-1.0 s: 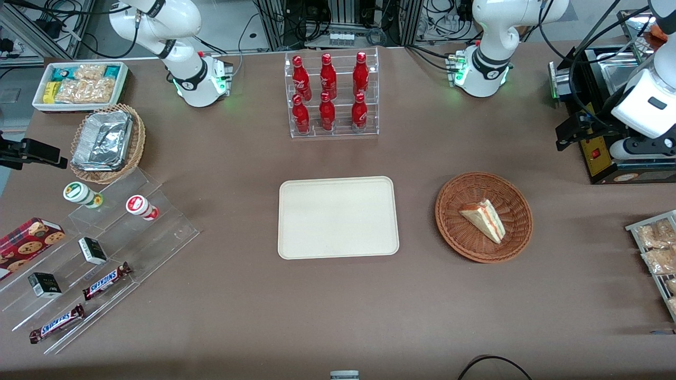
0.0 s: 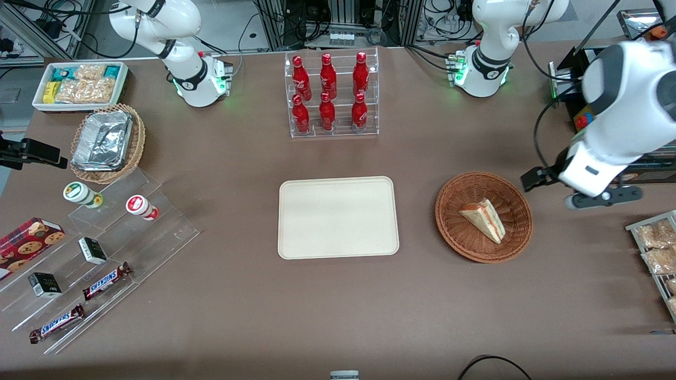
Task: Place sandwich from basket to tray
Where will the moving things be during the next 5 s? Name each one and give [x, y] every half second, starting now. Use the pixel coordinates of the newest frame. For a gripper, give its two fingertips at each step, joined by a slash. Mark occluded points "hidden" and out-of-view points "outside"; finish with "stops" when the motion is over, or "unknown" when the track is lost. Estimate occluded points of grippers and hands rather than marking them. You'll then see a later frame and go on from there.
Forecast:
triangular sandwich: [485, 220] [485, 220] [485, 220] [485, 220] [484, 221] [460, 207] [388, 203] [346, 212] [340, 215] stops
gripper: [526, 189]/[563, 183] [496, 208]/[520, 192] [480, 214]/[502, 197] [475, 218]/[493, 204] [485, 216]/[491, 210] [454, 191]/[459, 189] [379, 180]/[384, 179] [342, 190]/[347, 190] [335, 199]/[339, 199] [323, 200]/[344, 201] [348, 182]/[383, 180]

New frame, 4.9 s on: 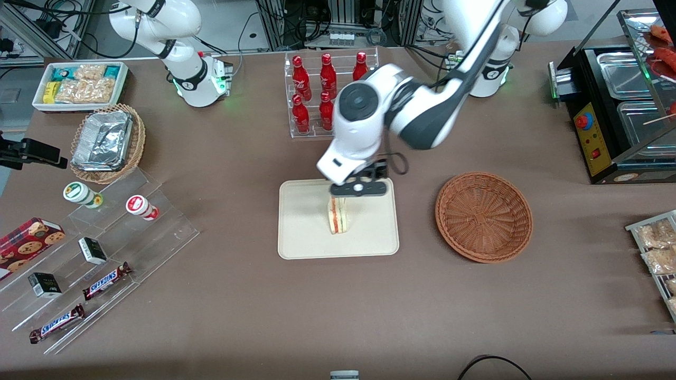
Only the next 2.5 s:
gripper: [341, 183]/[374, 181] [404, 171]/[442, 163] [474, 176]/[514, 169] [525, 166]/[566, 164] [550, 158]/[594, 158] [566, 160]/[611, 159]

